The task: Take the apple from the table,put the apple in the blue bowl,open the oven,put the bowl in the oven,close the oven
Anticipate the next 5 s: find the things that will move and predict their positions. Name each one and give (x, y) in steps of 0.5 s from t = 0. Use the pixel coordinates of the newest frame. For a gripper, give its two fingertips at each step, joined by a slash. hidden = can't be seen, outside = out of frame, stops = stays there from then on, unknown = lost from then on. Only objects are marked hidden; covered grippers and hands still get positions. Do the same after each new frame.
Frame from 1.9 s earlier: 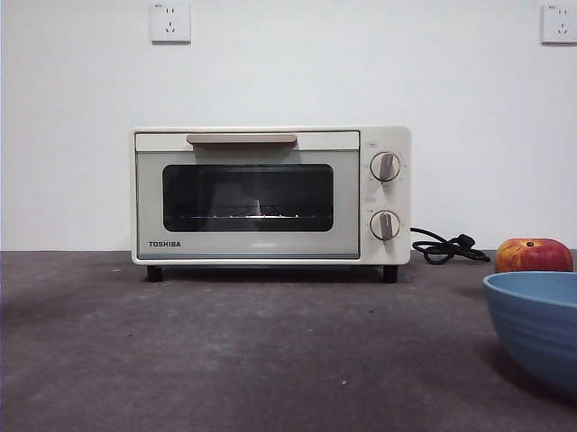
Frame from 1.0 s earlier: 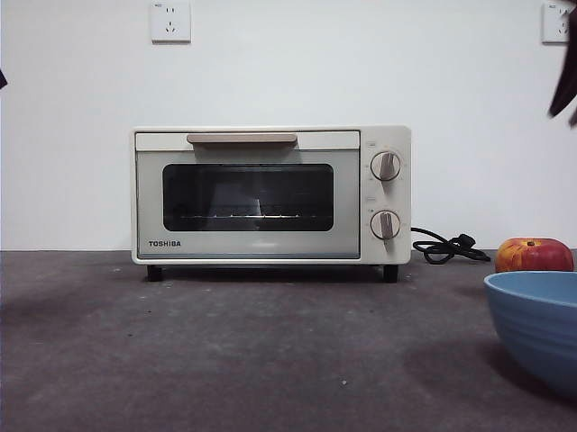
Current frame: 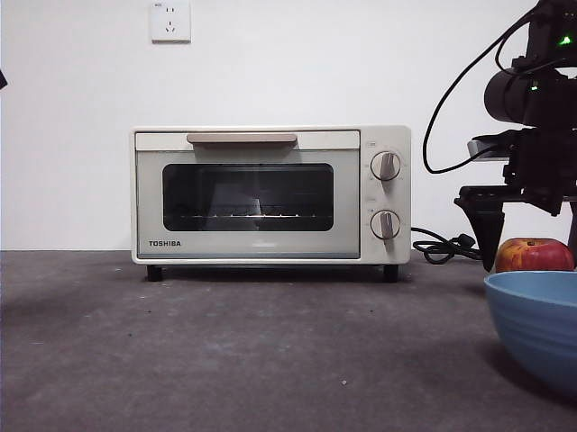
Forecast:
red apple: (534, 267) (534, 266) (528, 204) (558, 170) (575, 173) (575, 213) (575, 219) (575, 245) (575, 290) (575, 310) (575, 311)
oven door with glass window: (247, 195) (247, 195) (247, 195) (247, 195) (247, 195) (247, 195) (247, 195) (246, 195) (245, 196) (242, 201) (237, 226)
left gripper: (4, 86)/(6, 83) (4, 86)/(7, 83) (22, 79)/(28, 73) (142, 81)/(146, 76) (202, 109)/(206, 104) (213, 107)/(216, 103) (216, 128)/(220, 124) (221, 134)/(225, 130) (219, 140)/(223, 135) (233, 159)/(238, 155) (220, 225)/(226, 221)
right gripper: (489, 271)/(568, 269) (499, 276)/(564, 271) (488, 197)/(561, 204) (513, 162)/(572, 170) (540, 165)/(575, 172) (548, 203)/(575, 210) (537, 207)/(575, 214) (559, 239)/(575, 245) (545, 253)/(575, 259) (514, 184)/(575, 192) outside

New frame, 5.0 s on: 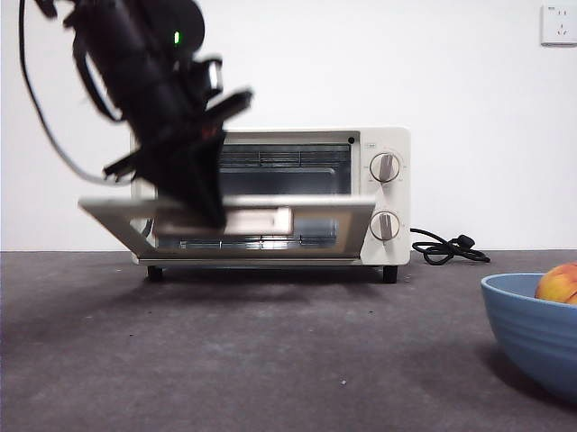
red apple: (575, 311) (575, 311) (575, 311) (575, 311) (575, 311) (575, 309) (568, 304) (438, 223) (318, 169) (289, 176) (302, 176)
blue bowl: (575, 337) (575, 337) (575, 337) (575, 337) (575, 337) (575, 337) (573, 333) (435, 244) (309, 184) (282, 187) (295, 186)
oven door with glass window: (237, 228) (236, 242) (235, 266) stops
left gripper: (219, 229)/(225, 224) (212, 257)/(218, 252) (210, 265)/(217, 260) (196, 163)/(204, 157) (133, 16)/(145, 9) (116, 13)/(128, 5) (99, 14)/(112, 7) outside outside outside outside
right gripper: outside outside outside outside outside outside outside outside (361, 175)/(366, 174) (327, 183)/(332, 184) (336, 185)/(341, 186)

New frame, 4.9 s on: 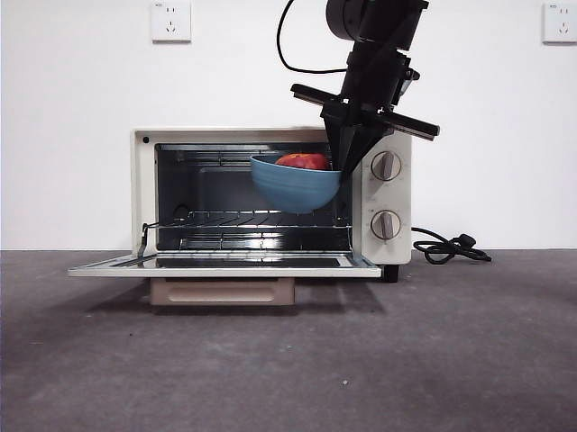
red apple: (302, 174) (300, 185) (296, 185) stops
blue bowl: (296, 184) (294, 194) (290, 197) stops
left gripper: outside outside outside outside outside outside (5, 41)/(14, 35) (60, 158)/(68, 151) (72, 209)/(78, 202) (58, 243)/(63, 237) (53, 276)/(58, 270)
right gripper: (336, 182)/(342, 183) (333, 195)/(339, 196) (326, 190)/(343, 196) (318, 174)/(343, 182) (313, 125)/(340, 133) (336, 36)/(352, 40) outside outside outside outside outside

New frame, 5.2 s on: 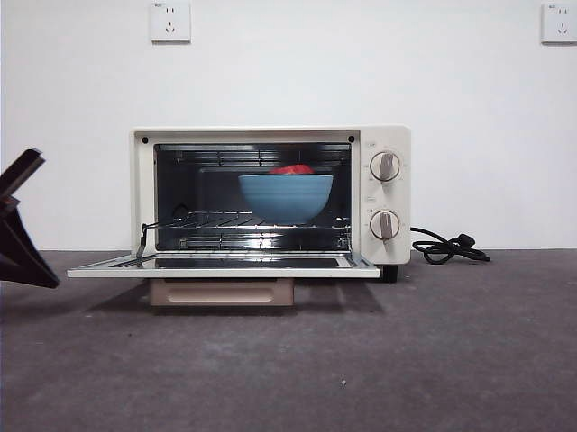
red apple: (292, 185) (292, 184) (292, 177) (292, 171) stops
blue bowl: (286, 199) (286, 198) (287, 190) stops
oven door with glass window: (235, 266) (235, 263) (236, 243) (241, 209) (247, 195) stops
left gripper: (54, 287)/(59, 282) (77, 292)/(82, 287) (98, 262)/(102, 258) (120, 207)/(123, 203) (142, 139)/(145, 136) (148, 136)/(151, 133) (144, 105)/(147, 101) (112, 78)/(116, 73) outside outside outside

